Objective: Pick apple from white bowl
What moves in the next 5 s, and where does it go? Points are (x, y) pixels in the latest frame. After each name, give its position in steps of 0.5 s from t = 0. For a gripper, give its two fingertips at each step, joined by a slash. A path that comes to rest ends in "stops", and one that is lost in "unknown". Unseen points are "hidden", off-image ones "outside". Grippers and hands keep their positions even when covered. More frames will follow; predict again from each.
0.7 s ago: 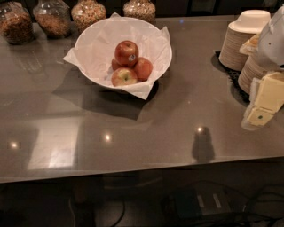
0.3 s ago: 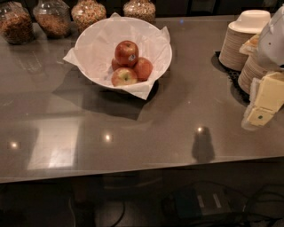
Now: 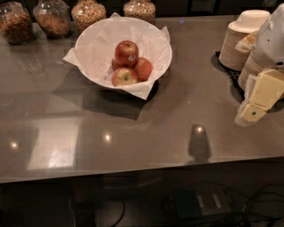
robot gripper with yellow fingers: (240, 121)/(237, 47) (214, 106)/(222, 38) (187, 89)/(205, 28) (162, 77)/(181, 19) (139, 70)/(158, 14) (127, 69)/(148, 17) (119, 67)/(142, 21) (114, 66)/(138, 26) (110, 67)/(135, 30) (108, 70)/(134, 36) (110, 72)/(134, 40)

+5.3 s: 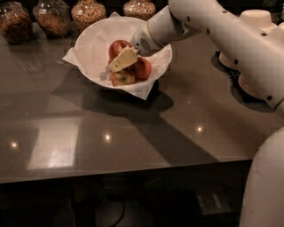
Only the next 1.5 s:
red apple with sticker: (120, 52) (119, 52) (122, 49) (128, 42)
robot gripper with yellow fingers: (111, 69)/(126, 46) (113, 66)/(122, 47) (118, 63)/(124, 45) (124, 56)/(130, 37)

